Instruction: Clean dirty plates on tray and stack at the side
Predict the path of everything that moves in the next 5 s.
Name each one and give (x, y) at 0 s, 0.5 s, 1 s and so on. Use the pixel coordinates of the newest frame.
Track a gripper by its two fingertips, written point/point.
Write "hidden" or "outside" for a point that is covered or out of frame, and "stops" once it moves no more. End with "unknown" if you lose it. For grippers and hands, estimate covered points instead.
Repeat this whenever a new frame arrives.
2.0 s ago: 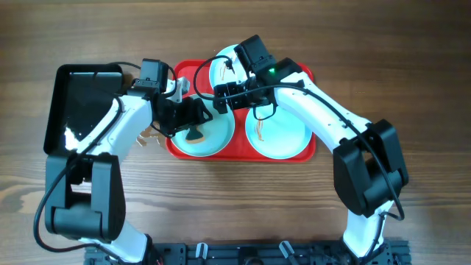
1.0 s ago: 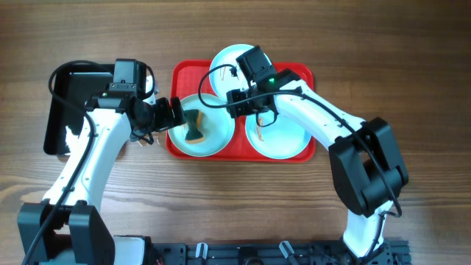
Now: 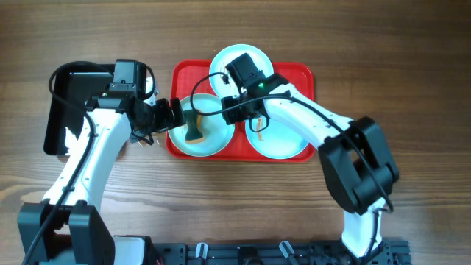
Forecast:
green and yellow sponge: (194, 126) (194, 126) (194, 126) (194, 126) (194, 126) (194, 126) (195, 127) (203, 125) (211, 123) (196, 129) (191, 126)
robot's left gripper: (152, 129)/(185, 118) (152, 129)/(185, 118) (153, 129)/(185, 118) (173, 120)/(193, 112) (187, 131)/(204, 124) (188, 130)/(203, 123) (195, 127)/(196, 127) (210, 124)/(210, 124) (209, 123)/(209, 123) (189, 129)/(189, 129) (175, 122)/(176, 122)

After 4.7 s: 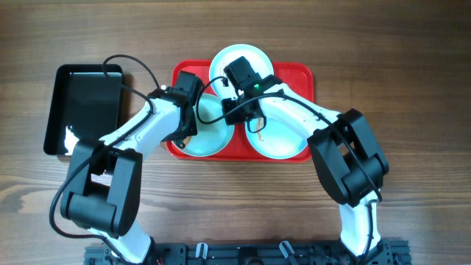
light blue plate: (202, 125) (202, 125) (202, 125) (202, 124) (203, 118) (211, 103) (235, 93) (242, 84) (243, 81) (262, 71) (286, 59)
green and yellow sponge: (186, 132) (194, 122) (193, 128) (187, 135) (184, 117) stops
robot's left gripper: (175, 133)/(175, 133) (187, 116)/(187, 116) (209, 126)/(209, 126) (175, 138)/(175, 138) (181, 112)/(181, 112) (179, 110)/(179, 110) (183, 111)/(183, 111) stops
robot's right gripper: (231, 116)/(231, 116) (230, 116)/(231, 116) (231, 116)/(231, 116) (231, 115)/(231, 115) (231, 111)/(231, 111) (248, 89)/(249, 89) (277, 81)/(277, 81) (266, 78)/(266, 78) (269, 74)/(269, 74) (262, 85)/(262, 85) (286, 79)/(287, 79)

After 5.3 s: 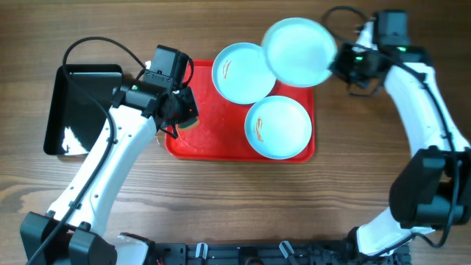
light blue plate: (300, 52) (339, 66) (361, 79) (368, 86) stops
light blue plate: (244, 73) (244, 73) (244, 73) (244, 73) (244, 73) (244, 73) (244, 73) (244, 72) (244, 72) (233, 79) (222, 87)
robot's right gripper: (331, 68)/(331, 68) (369, 84)/(369, 84) (389, 102)/(389, 103) (362, 84)/(374, 100) (279, 60)/(309, 64) (264, 61)/(287, 66) (269, 70)/(280, 72) (270, 71)/(279, 73) (272, 74)/(275, 75) (265, 75)/(266, 75) (250, 88)/(250, 88)

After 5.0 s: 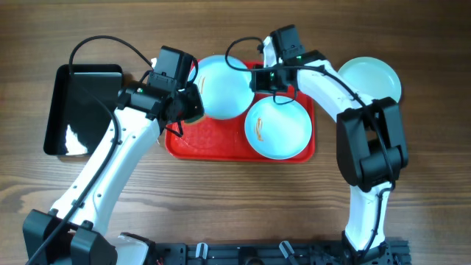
light blue plate: (222, 87) (214, 99) (207, 111) stops
green and yellow sponge: (191, 112) (192, 116) (193, 120) (196, 113) (199, 110) (202, 109) (204, 113) (196, 111) (193, 105) (207, 104) (203, 110)
robot's left gripper: (190, 105)/(190, 105) (190, 105)/(190, 105) (190, 114)/(190, 114) (197, 106)/(197, 106) (198, 107)/(198, 106) (200, 103)/(200, 103) (206, 111)/(206, 111) (185, 108)/(185, 108) (192, 90)/(192, 90) (209, 105)/(209, 105) (198, 107)/(198, 107)
robot's right gripper: (250, 88)/(250, 88) (233, 107)/(234, 107) stops

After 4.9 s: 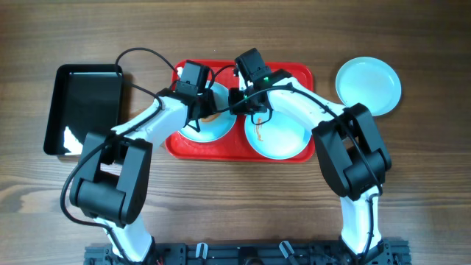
light blue plate: (205, 112) (203, 113) (203, 113) (203, 114) (201, 114) (202, 111) (211, 95) (232, 61) (252, 26) (257, 33) (262, 40)
green and yellow sponge: (208, 110) (190, 110) (191, 115) (200, 123) (193, 119) (191, 113) (191, 116) (189, 120) (188, 124) stops
robot's left gripper: (204, 106)/(204, 106) (181, 111)/(181, 111) (188, 108)/(188, 108) (198, 122)/(198, 122) (174, 124)/(174, 124) (177, 115)/(177, 115) (181, 117)/(181, 117) (182, 124)/(182, 124) (184, 119)/(184, 119) stops
robot's right gripper: (234, 108)/(235, 108) (232, 109)/(232, 109) (232, 109)/(233, 109) (233, 108)/(233, 108) (232, 109)/(232, 109) (231, 105)/(231, 105) (234, 99)/(234, 99) (273, 43)/(274, 43) (282, 18)/(282, 18) (294, 17)/(295, 17) (278, 49)/(278, 49)

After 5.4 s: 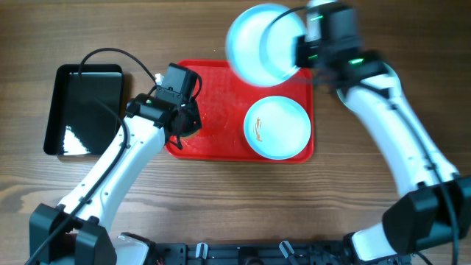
light blue plate: (266, 45) (339, 64) (363, 82) (369, 85) stops
robot's left gripper: (185, 120)/(185, 120) (191, 116)/(191, 116) (192, 116)/(192, 116) (192, 116)/(192, 116) (192, 116)/(192, 116) (192, 117)/(192, 117) (193, 117)/(193, 117) (195, 115)/(195, 115) stops
robot's right gripper: (309, 43)/(309, 43) (388, 82)/(388, 82) (389, 89)/(398, 104) (357, 66)/(364, 73) (291, 118)/(295, 120) (283, 130)/(302, 139) (301, 134)/(316, 143) (304, 141)/(313, 147) (297, 142)/(308, 149) stops

